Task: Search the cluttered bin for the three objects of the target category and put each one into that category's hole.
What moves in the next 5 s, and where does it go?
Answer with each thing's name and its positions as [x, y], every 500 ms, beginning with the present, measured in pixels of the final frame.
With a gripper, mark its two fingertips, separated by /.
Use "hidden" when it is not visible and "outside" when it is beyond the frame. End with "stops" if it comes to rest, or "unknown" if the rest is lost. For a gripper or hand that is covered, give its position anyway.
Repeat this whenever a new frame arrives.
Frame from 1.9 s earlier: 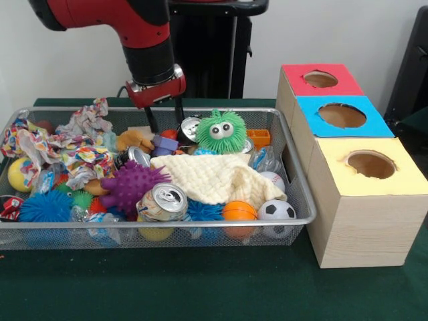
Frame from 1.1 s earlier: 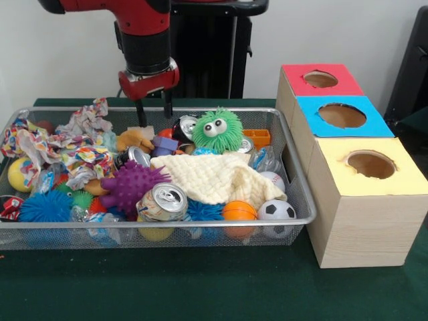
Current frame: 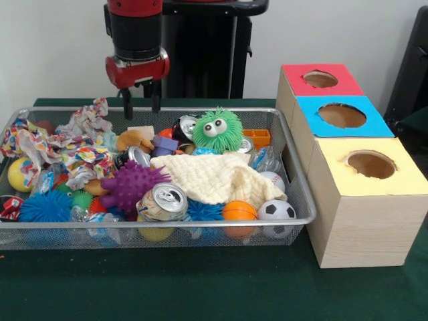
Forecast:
gripper: [153, 115]/[133, 121] [168, 119]/[150, 127] [175, 121]/[157, 128] [175, 117]/[158, 124] [171, 111]/[153, 118] [180, 118]/[162, 126] [190, 127]/[172, 135] [194, 133]/[176, 142] [196, 140]/[178, 149] [199, 142]/[180, 152] [193, 150]/[174, 160]

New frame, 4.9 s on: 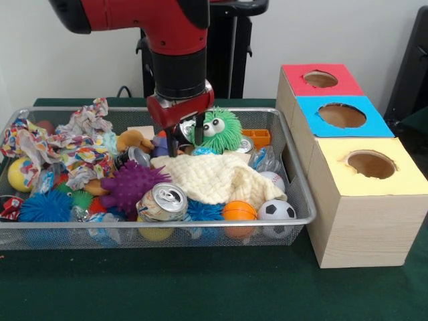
purple toy block: [163, 146] [164, 148] [161, 147] [152, 141] [146, 134] [158, 145] [162, 149] stops
brown plush toy: [134, 142] [134, 142] [132, 142] [127, 141] stops
gripper: [196, 147]/[178, 157] [181, 158]/[162, 167] [174, 163]/[154, 172] [162, 153]/[142, 163] [153, 136]/[133, 145] [151, 125]/[131, 133] [168, 132]/[150, 141] [178, 138]/[160, 148] [178, 139]/[160, 149] [177, 142]/[160, 153] [176, 152]/[158, 163]

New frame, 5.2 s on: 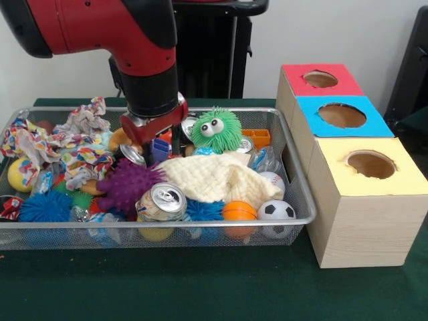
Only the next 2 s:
gripper: [174, 157]/[156, 169] [171, 167]/[153, 179] [175, 169]/[158, 182] [170, 168]/[152, 181] [169, 149]/[151, 160]

